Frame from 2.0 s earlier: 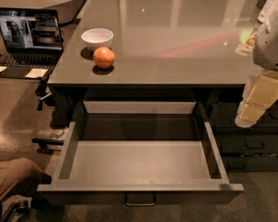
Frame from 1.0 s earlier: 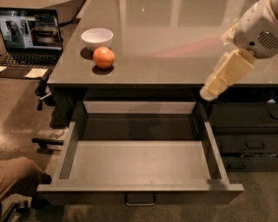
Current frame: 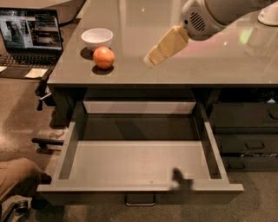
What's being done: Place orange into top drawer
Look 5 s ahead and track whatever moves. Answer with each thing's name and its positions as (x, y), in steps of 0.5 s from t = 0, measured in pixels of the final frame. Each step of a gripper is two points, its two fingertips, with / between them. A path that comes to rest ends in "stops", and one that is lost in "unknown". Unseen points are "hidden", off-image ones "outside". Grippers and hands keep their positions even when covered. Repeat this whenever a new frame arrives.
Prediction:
orange: (104, 58) (104, 58) (104, 58) (104, 58) (104, 58) (104, 58) (104, 58) (104, 58) (104, 58) (107, 56) (113, 56)
robot gripper: (147, 62)/(188, 18) (144, 64)/(183, 22) (135, 71)/(169, 34) (122, 73)/(152, 41) (112, 70)/(142, 43) (101, 67)/(132, 42) (91, 66)/(122, 42) (83, 66)/(115, 42) (83, 65)/(111, 43) (91, 62)/(111, 47) (100, 60)/(115, 49)

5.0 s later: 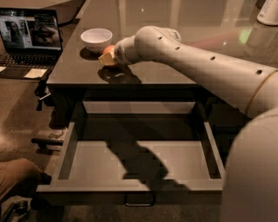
orange: (113, 56) (125, 59) (141, 65) (148, 83) (154, 101) (151, 104) (141, 118) (131, 137) (128, 144) (128, 148) (128, 148)
robot gripper: (100, 60)/(115, 49) (112, 64)/(125, 52) (128, 69)/(140, 58) (135, 89)/(146, 77) (142, 108)/(151, 95) (138, 111)/(148, 98) (129, 126)/(139, 114) (121, 145)/(130, 133) (118, 152)/(127, 140) (117, 155)/(126, 143) (117, 155)/(127, 142)

